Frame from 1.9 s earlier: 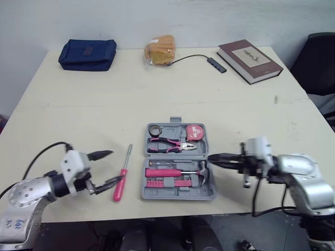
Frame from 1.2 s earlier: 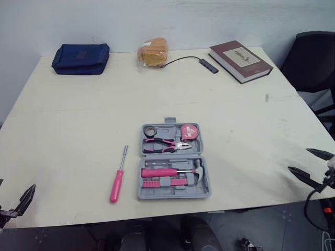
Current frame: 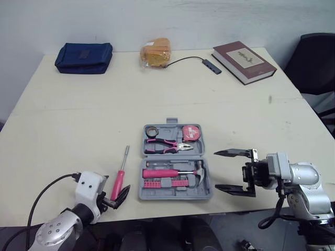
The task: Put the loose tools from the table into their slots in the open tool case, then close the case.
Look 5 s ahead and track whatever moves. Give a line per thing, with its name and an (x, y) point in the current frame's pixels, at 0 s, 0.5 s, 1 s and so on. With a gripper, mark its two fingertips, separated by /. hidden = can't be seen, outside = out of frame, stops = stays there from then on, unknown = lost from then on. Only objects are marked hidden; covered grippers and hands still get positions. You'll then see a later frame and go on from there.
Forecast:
pink-handled screwdriver: (120, 176) (126, 168) (139, 169) (161, 183) (174, 192) stops
left gripper: (108, 176)/(130, 185) (119, 167)/(129, 176) (134, 167)/(136, 177) (152, 179)/(153, 190) (166, 187)/(165, 198) (171, 189)/(170, 196) (175, 191)/(174, 194) (176, 189)/(175, 193) (139, 156)/(143, 172) (93, 144)/(106, 161) (111, 145)/(121, 158)
right gripper: (214, 153)/(215, 186) (219, 157)/(220, 189) (223, 160)/(222, 191) (224, 161)/(222, 194) (224, 162)/(221, 195) (223, 163)/(219, 195) (223, 163)/(218, 195) (223, 162)/(217, 192) (259, 150)/(245, 176) (289, 151)/(270, 170) (253, 152)/(242, 165)

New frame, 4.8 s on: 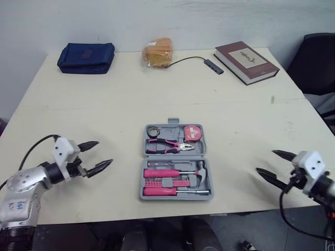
pink-handled screwdriver: (174, 192) (174, 192) (171, 190) (167, 188) (168, 189) (169, 189) (169, 189) (169, 187) (169, 181) (171, 172) (169, 173)
grey plastic tool case: (177, 162) (176, 162) (173, 161) (169, 159) (170, 159) (171, 159) (172, 159) (171, 158) (172, 150) (174, 141) (172, 158)
left gripper: (99, 142)/(113, 159) (129, 150)/(134, 157) (142, 153)/(142, 156) (141, 152)/(140, 155) (143, 145)/(142, 148) (145, 137)/(144, 141) (148, 138)/(147, 141) (146, 138)/(146, 141) (145, 132)/(145, 135) (145, 123)/(144, 127) (116, 137)/(125, 147)
right gripper: (272, 151)/(256, 168) (225, 153)/(221, 160) (201, 153)/(202, 156) (196, 151)/(197, 154) (195, 145)/(195, 149) (193, 140)/(193, 143) (195, 140)/(195, 143) (194, 139)/(195, 143) (196, 132)/(196, 136) (199, 124)/(200, 128) (208, 141)/(208, 156)

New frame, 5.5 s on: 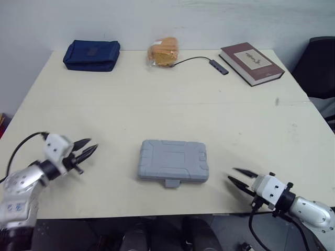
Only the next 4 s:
left gripper: (91, 139)/(98, 145) (117, 140)/(121, 145) (144, 141)/(145, 144) (144, 142)/(144, 145) (169, 150)/(169, 152) (190, 154)/(189, 156) (187, 151)/(186, 153) (148, 147)/(153, 155) (86, 143)/(100, 161)
right gripper: (233, 168)/(228, 176) (219, 167)/(216, 173) (205, 167)/(204, 170) (207, 159)/(207, 162) (207, 159)/(207, 162) (198, 164)/(197, 166) (190, 164)/(189, 166) (216, 150)/(211, 162) (264, 129)/(252, 157)

